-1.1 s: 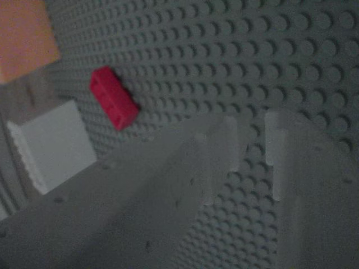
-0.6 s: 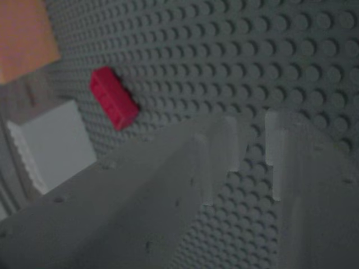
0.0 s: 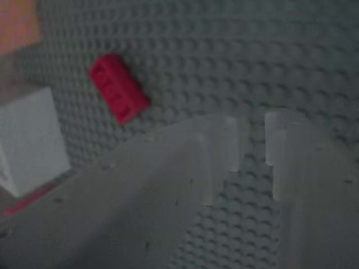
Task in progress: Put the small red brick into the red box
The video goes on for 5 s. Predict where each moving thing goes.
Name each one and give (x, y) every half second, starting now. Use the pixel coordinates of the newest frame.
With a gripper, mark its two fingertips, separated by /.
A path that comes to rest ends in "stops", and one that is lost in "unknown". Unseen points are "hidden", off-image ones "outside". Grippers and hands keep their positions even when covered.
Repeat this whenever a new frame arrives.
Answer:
small red brick: (118, 89) (155, 97) (192, 106) (213, 115) (222, 123) (226, 127) (226, 127) (252, 125) (295, 122) hidden hidden
gripper: (247, 128)/(268, 127) (203, 126)/(268, 127) (159, 124)/(268, 127) (156, 124)/(268, 127) (180, 125)/(269, 127) (190, 126)/(269, 127) (190, 126)/(269, 127) (196, 126)/(269, 127) (206, 127)/(268, 127) (221, 127)/(268, 127) (235, 127)/(268, 127)

